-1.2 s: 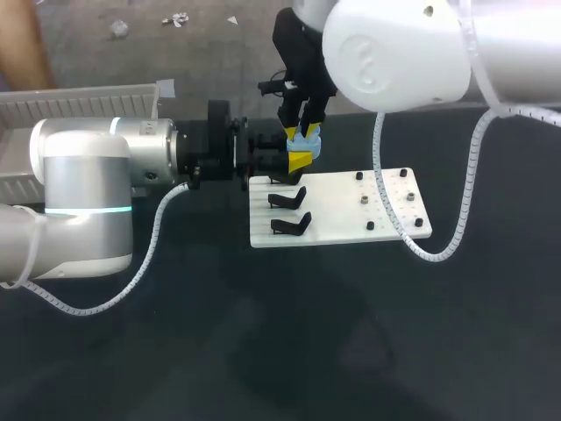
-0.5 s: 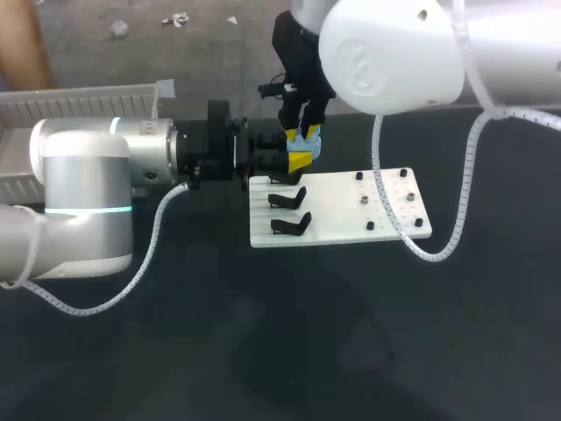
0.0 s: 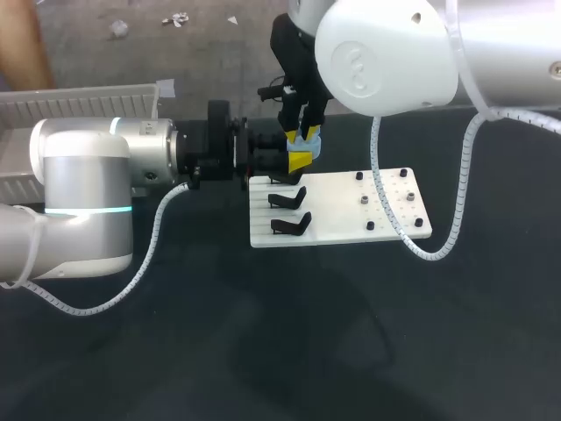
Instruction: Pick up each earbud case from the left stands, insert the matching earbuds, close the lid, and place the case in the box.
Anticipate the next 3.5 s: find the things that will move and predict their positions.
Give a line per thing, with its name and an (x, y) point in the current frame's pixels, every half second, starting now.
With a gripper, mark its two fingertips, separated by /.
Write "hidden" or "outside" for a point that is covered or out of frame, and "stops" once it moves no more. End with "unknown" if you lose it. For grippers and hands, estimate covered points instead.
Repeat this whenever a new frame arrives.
light blue earbud case: (304, 143) (304, 143) (304, 143) (304, 143) (304, 143) (304, 143) (304, 145) (294, 136)
robot's right gripper: (294, 139)/(303, 137) (294, 141)/(303, 139) (290, 144)/(306, 139) (288, 142)/(306, 137) (290, 105)/(309, 102) (306, 118)/(323, 116) (306, 126)/(323, 124) (311, 110)/(332, 109)

